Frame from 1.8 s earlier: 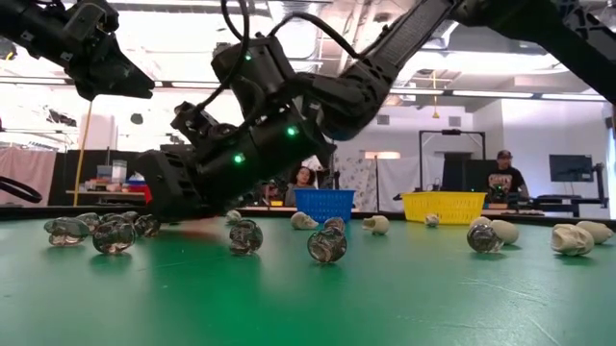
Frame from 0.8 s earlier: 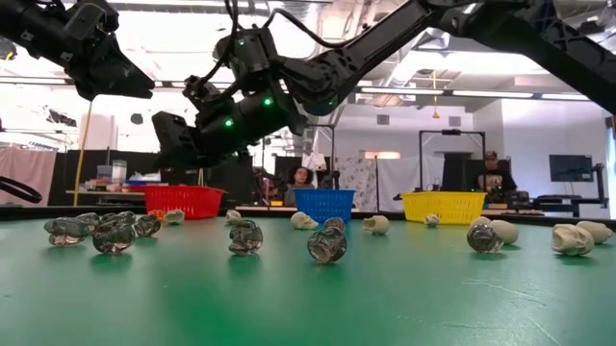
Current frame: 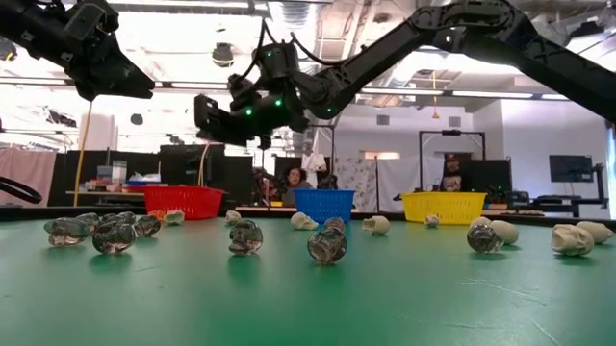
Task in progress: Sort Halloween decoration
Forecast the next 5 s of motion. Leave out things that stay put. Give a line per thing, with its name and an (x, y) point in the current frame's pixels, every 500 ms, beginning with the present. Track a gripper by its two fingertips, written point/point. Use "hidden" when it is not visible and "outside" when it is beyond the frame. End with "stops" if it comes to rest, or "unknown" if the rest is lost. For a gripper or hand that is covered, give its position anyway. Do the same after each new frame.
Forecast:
robot's right gripper: (199, 132)/(207, 135) (182, 160)/(191, 162) (183, 169)/(199, 171) (194, 144)/(209, 144) (263, 146)/(270, 145) (386, 17)/(389, 22) (420, 31)/(424, 41) (348, 111)/(355, 116) (280, 125)/(287, 135) (196, 132)/(206, 140) (146, 159)/(161, 165)

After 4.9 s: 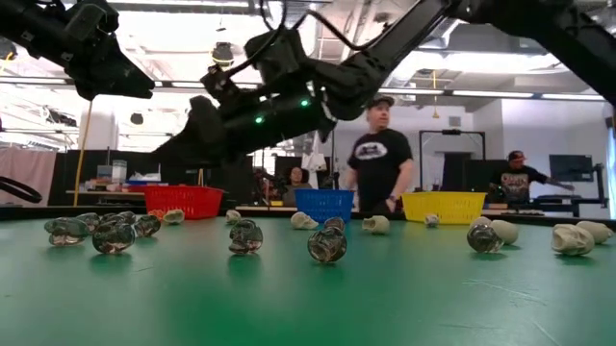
small white skull: (173, 217) (173, 217) (173, 217) (174, 217) (175, 217) (177, 217) (181, 217) (183, 218) (190, 218) stops
robot's right gripper: (150, 156)/(165, 162) (142, 176)/(158, 180) (148, 175)/(165, 181) (151, 152)/(170, 161) (147, 181)/(167, 188) (147, 209)/(168, 214) (129, 213)/(151, 218) (132, 208)/(154, 213) (138, 215)/(157, 218) (145, 216)/(153, 218) (147, 215)/(152, 216)

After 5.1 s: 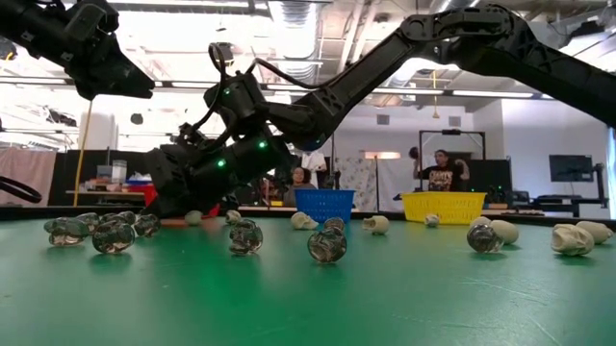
orange plastic ring: hidden hidden (182, 161) (194, 165) hidden hidden hidden hidden hidden hidden hidden
robot's right gripper: (147, 213)/(152, 215) (142, 175)/(147, 176) (179, 156)/(184, 158) (193, 159)/(198, 162) (190, 158)/(201, 164) (188, 152)/(199, 158) (228, 90)/(236, 96) outside outside outside (494, 25)/(487, 42)

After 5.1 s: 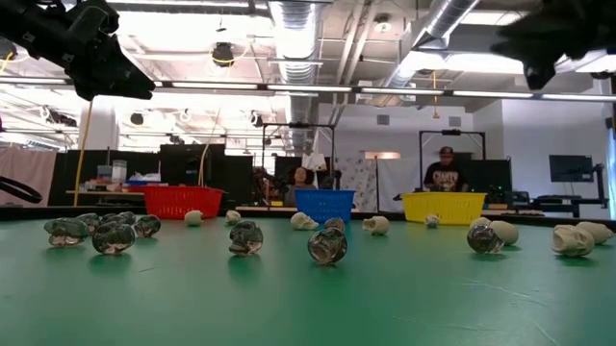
small white skull: (376, 225) (376, 225) (376, 225) (376, 225) (376, 225) (376, 225) (376, 225) (376, 225) (385, 198) (408, 167) hidden
robot's right gripper: (491, 37)/(484, 53) (488, 85)/(478, 101) (473, 132)/(463, 146) (435, 147)/(431, 159) (376, 179)/(375, 180) (357, 227)/(359, 221) (363, 254)/(367, 248) (368, 257)/(371, 255) (367, 207)/(370, 207) (390, 170)/(395, 169) (425, 163)/(432, 161)

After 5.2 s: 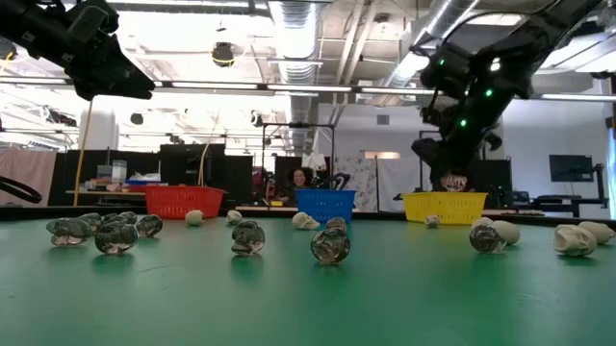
robot's right gripper: (431, 178)/(439, 176) (419, 191)/(434, 188) (413, 139)/(425, 143) (468, 85)/(471, 103) (500, 136)/(495, 153) (476, 202)/(479, 200) (480, 236)/(484, 231) (477, 244)/(482, 242) (471, 227)/(474, 227) (440, 189)/(444, 189) (421, 163)/(428, 162)

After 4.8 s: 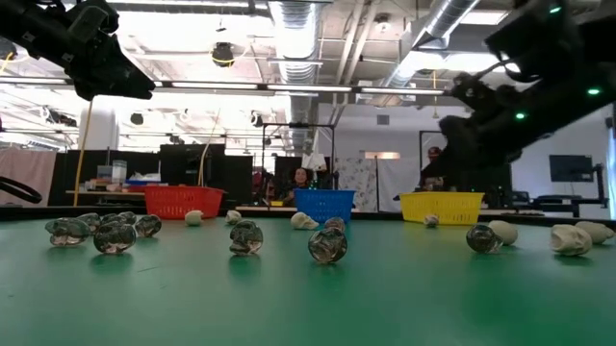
robot's right gripper: (424, 173)/(430, 172) (422, 156)/(428, 156) (431, 181)/(438, 180) (425, 185)/(435, 185) (404, 140)/(419, 144) (438, 127)/(450, 134) (450, 151)/(462, 156) (450, 167)/(464, 172) (434, 185)/(450, 189) (420, 202)/(437, 205) (421, 228)/(439, 229)

